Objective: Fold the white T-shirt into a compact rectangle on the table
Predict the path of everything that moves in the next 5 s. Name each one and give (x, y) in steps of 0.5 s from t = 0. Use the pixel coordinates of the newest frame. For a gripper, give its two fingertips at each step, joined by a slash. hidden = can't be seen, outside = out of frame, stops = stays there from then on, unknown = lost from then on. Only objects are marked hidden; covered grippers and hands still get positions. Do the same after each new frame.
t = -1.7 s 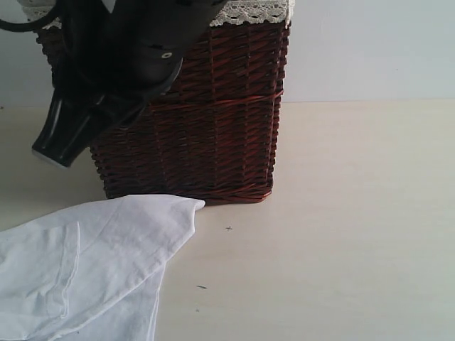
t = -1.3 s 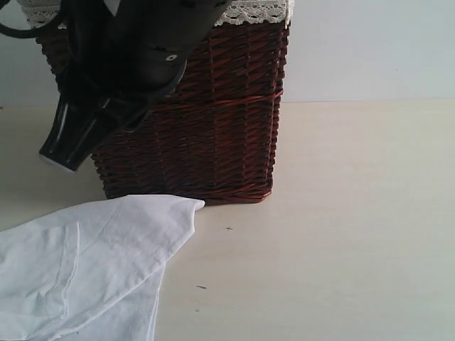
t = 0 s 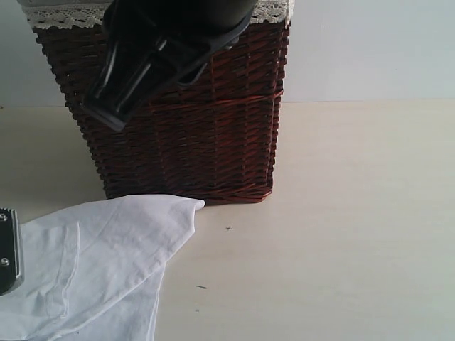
white T-shirt: (89, 266) (86, 256) (82, 246) (79, 243) (77, 250) (75, 256) (75, 256) (75, 256) (75, 256) (87, 259) (108, 264)
robot's left gripper: (2, 304)/outside outside outside outside outside outside outside outside outside outside outside
robot's right gripper: (135, 78)/(165, 38) (146, 86)/(174, 46) (172, 83)/(202, 42) (178, 90)/(208, 50) (181, 93)/(211, 53) (183, 99)/(212, 59) (204, 49)/(240, 7) (218, 24)/outside (214, 29)/outside (215, 30)/outside (211, 34)/outside

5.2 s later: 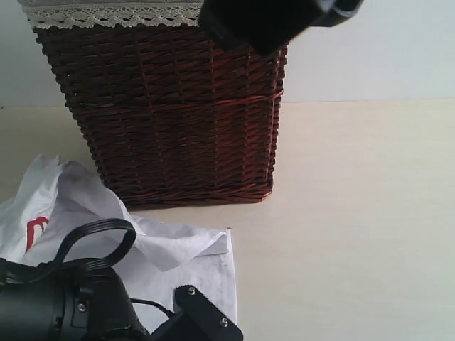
white T-shirt: (108, 264) (108, 264) (124, 277) (124, 277) (126, 276) (136, 268) (138, 264) stops
robot's left gripper: outside outside outside (187, 308)/(207, 325) (225, 278)/(252, 321) (250, 203)/(273, 241) (104, 168)/(135, 196) (13, 224)/(49, 229) (37, 232)/(37, 232) (7, 230)/(37, 236) outside/(26, 280)
robot's right gripper: (210, 34)/outside (210, 35)/outside (211, 35)/outside (211, 35)/outside (211, 35)/outside (211, 35)/outside (215, 63)/(248, 21) (227, 117)/(255, 74) (226, 118)/(254, 75) (226, 119)/(253, 76) (231, 146)/(256, 102)

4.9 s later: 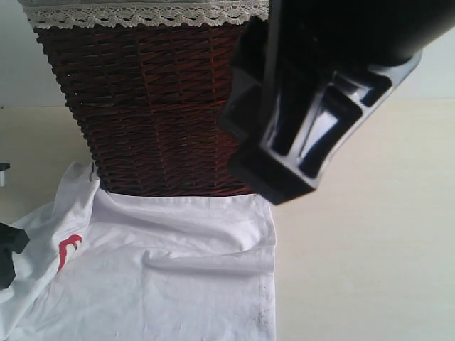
white T-shirt: (138, 264) (138, 264) (136, 263) (131, 261) (125, 259) (124, 259) (121, 263) (115, 273) (116, 272) (116, 271) (114, 266)
robot's left gripper: outside/(23, 278) (12, 276)/(14, 277) (5, 222)/(6, 223) outside outside outside/(9, 139) (27, 237)/(28, 237) outside outside/(32, 161) (32, 169)/(62, 175) (38, 149)/(39, 150)
robot's right gripper: (227, 135)/(253, 92) (232, 148)/(257, 104) (232, 148)/(257, 104) (232, 148)/(257, 104) (232, 148)/(257, 105) (229, 152)/(254, 109) (227, 155)/(253, 111) stops

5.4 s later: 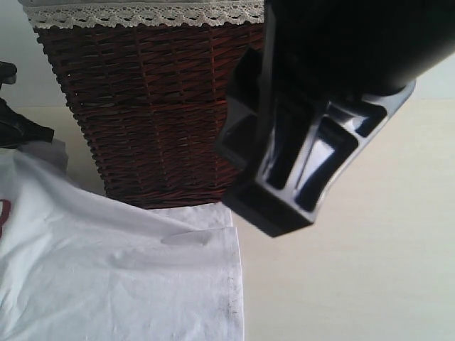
robot's left gripper: (35, 128)/(45, 129) (13, 154)/(53, 159) outside/(33, 158) (6, 173)/(25, 178) outside/(2, 166) outside outside/(34, 184) outside/(34, 130) outside/(28, 160) (29, 160)/(32, 160) (44, 134)/(45, 134)
robot's right gripper: (224, 160)/(250, 116) (227, 174)/(252, 129) (228, 179)/(252, 133) stops

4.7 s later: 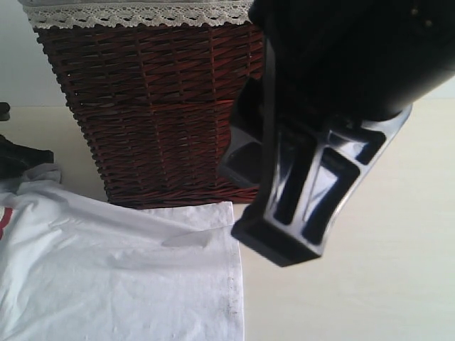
brown wicker basket: (172, 99) (172, 99) (172, 99) (172, 99) (172, 99) (172, 99) (172, 99) (172, 99) (172, 99) (172, 99) (183, 98)
robot's left gripper: (39, 160)/(40, 160) (38, 125)/(49, 124) (35, 163)/(43, 162) (37, 169)/(38, 169) (77, 156)/(77, 156) (31, 151)/(32, 151) outside outside outside outside (28, 165)/(28, 165)
robot's right gripper: (228, 180)/(251, 134) (228, 180)/(251, 134) (228, 180)/(251, 134) (228, 180)/(251, 134) (228, 180)/(251, 134) (228, 180)/(251, 134) (230, 176)/(250, 137) (291, 170)/(291, 170) (343, 146)/(343, 145) (332, 153)/(332, 153) (332, 153)/(332, 153)

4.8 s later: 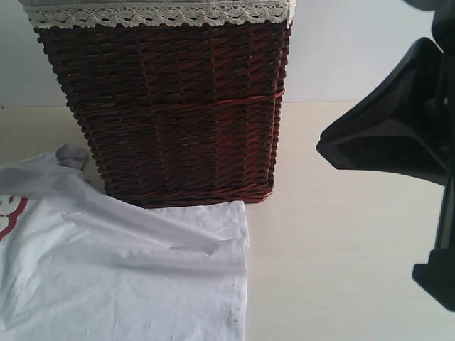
white T-shirt: (114, 259) (114, 259) (114, 259) (114, 259) (115, 258) (121, 258) (127, 257) (128, 257) stops
brown wicker basket: (172, 99) (200, 96) (208, 94) (204, 92) (200, 91) stops
robot's left gripper: outside (141, 194)/(141, 194) (194, 159)/(194, 159) (173, 153)/(174, 153) (216, 282)/(217, 282) outside outside (269, 301)/(269, 301) (274, 297)/(275, 297) (266, 286)/(266, 287) (259, 337)/(259, 338)
robot's right gripper: (332, 153)/(332, 153) (332, 154)/(332, 153) (333, 154)/(333, 154) (333, 155)/(333, 154) (334, 159)/(335, 158) stops

